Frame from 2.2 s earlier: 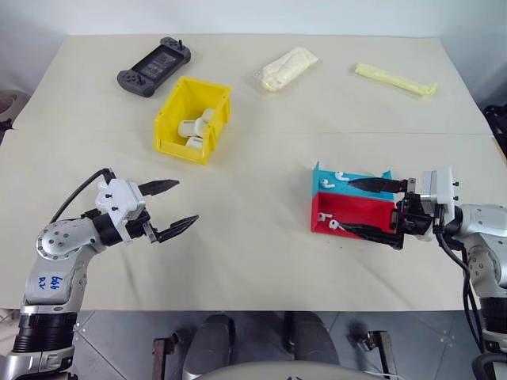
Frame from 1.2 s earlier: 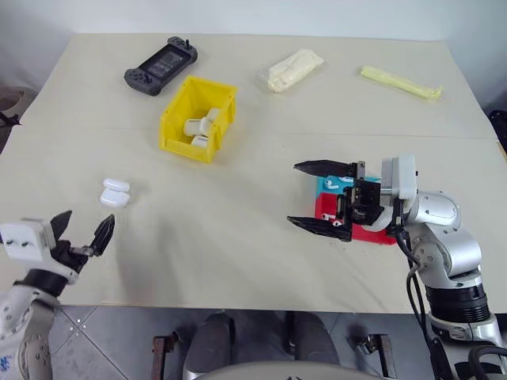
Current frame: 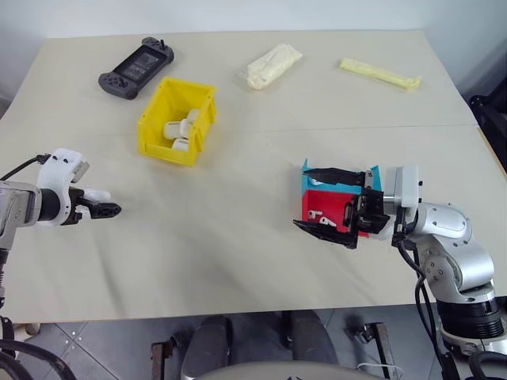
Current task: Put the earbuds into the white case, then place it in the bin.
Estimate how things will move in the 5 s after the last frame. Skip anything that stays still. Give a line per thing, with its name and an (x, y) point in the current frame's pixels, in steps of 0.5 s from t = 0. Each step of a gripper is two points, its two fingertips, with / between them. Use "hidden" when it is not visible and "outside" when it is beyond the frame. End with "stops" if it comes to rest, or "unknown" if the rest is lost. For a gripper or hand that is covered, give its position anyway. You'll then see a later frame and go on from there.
white earbud case: (96, 202) (106, 201) (171, 196) (277, 194) (305, 198) (297, 192) (299, 189) stops
white earbud: (327, 222) (328, 223) (334, 225) (340, 226) (340, 226) (344, 228) (343, 227) (341, 226) (341, 226) hidden hidden
left gripper: (108, 203)/(122, 209) (111, 202)/(128, 210) (170, 189)/(190, 208) (279, 178)/(295, 214) (311, 181)/(322, 222) (302, 175)/(313, 213) (303, 173)/(315, 210) (304, 171)/(318, 208) (304, 171)/(318, 207) (303, 170)/(317, 207) (303, 172)/(314, 208)
right gripper: (302, 173)/(292, 221) (304, 173)/(294, 221) (330, 180)/(316, 226) (400, 205)/(378, 244) (413, 211)/(390, 247) (365, 203)/(351, 235) (353, 212)/(342, 235) (344, 215)/(337, 235) (338, 216)/(335, 231) (339, 220)/(337, 226) (344, 177)/(339, 186)

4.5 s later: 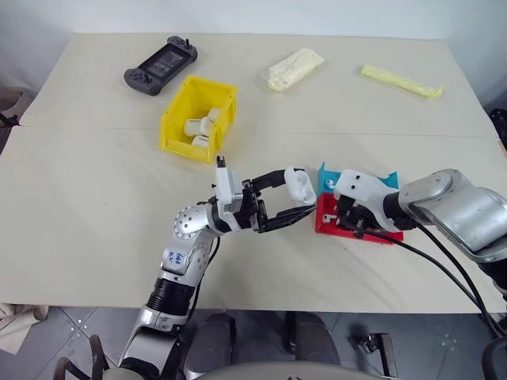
white earbud: hidden hidden (339, 149) (325, 153) (311, 157) (307, 164) (307, 171) (306, 176) (302, 175) (298, 177) (299, 184)
left gripper: (303, 170)/(317, 207) (303, 172)/(314, 208) (303, 174)/(311, 210) (302, 171)/(312, 207) (302, 168)/(313, 205) (302, 168)/(314, 204) (304, 172)/(314, 207) (304, 174)/(314, 210) (300, 174)/(310, 210) (297, 178)/(307, 214) (298, 183)/(307, 219)
right gripper: (339, 220)/(337, 226) (344, 177)/(339, 186) (339, 138)/(333, 150) (325, 143)/(319, 155) (311, 148)/(305, 160) (306, 155)/(299, 168) (306, 162)/(300, 176) (306, 167)/(301, 182) (302, 166)/(297, 181) (297, 165)/(293, 183) (298, 165)/(294, 191)

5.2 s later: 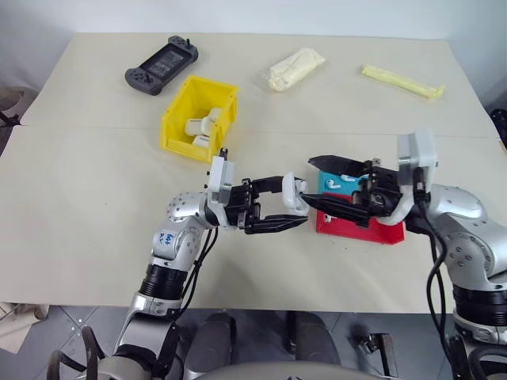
white earbud case: (295, 195) (288, 191) (281, 187) (279, 184) (278, 184) (277, 184) (275, 184) (275, 184) (279, 179) (285, 178) (289, 174)
white earbud: (300, 185) (293, 181) (285, 177) (283, 175) (282, 175) (280, 175) (278, 175) (278, 175) (282, 170) (289, 170) (293, 165)
white earbud: (347, 177) (347, 177) (348, 177) (345, 176) (343, 175) (341, 174) (339, 173) (338, 172) (347, 153) (331, 142) (305, 167)
left gripper: (301, 180)/(308, 218) (293, 176)/(302, 213) (286, 172)/(295, 208) (284, 169)/(295, 206) (283, 169)/(294, 205) (281, 169)/(293, 205) (280, 169)/(291, 204) (280, 169)/(291, 204) (283, 164)/(295, 200) (290, 164)/(301, 200) (293, 161)/(304, 195)
right gripper: (308, 161)/(300, 196) (333, 157)/(322, 190) (358, 153)/(344, 184) (362, 148)/(348, 177) (351, 154)/(343, 178) (341, 160)/(338, 179) (336, 165)/(335, 179) (337, 167)/(334, 177) (346, 148)/(343, 158) (331, 136)/(325, 145) (305, 162)/(299, 170)

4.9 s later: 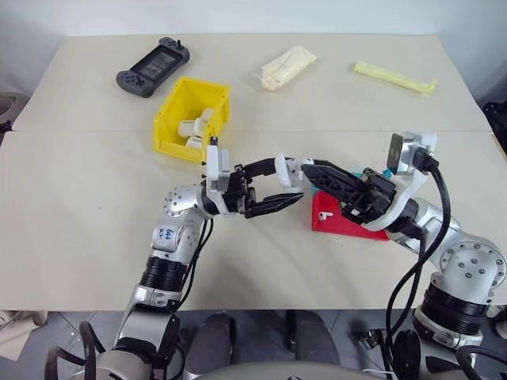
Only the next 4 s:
white earbud case: (289, 173) (287, 177) (277, 187) (268, 198) (266, 204) (235, 200) (190, 167) (191, 139) (192, 111)
white earbud: (307, 165) (298, 177) hidden hidden hidden hidden hidden hidden hidden
left gripper: (294, 160)/(304, 195) (292, 164)/(302, 197) (282, 174)/(290, 205) (272, 184)/(277, 214) (268, 191)/(273, 219) (233, 188)/(245, 213) (181, 164)/(203, 184) (175, 153)/(198, 177) (169, 142)/(194, 171)
right gripper: (307, 159)/(301, 167) (298, 173)/(292, 182) (287, 184)/(284, 191) (277, 195)/(276, 201) (276, 200)/(276, 204) (321, 190)/(311, 207) (365, 174)/(337, 209) (371, 173)/(342, 209) (377, 172)/(347, 208)

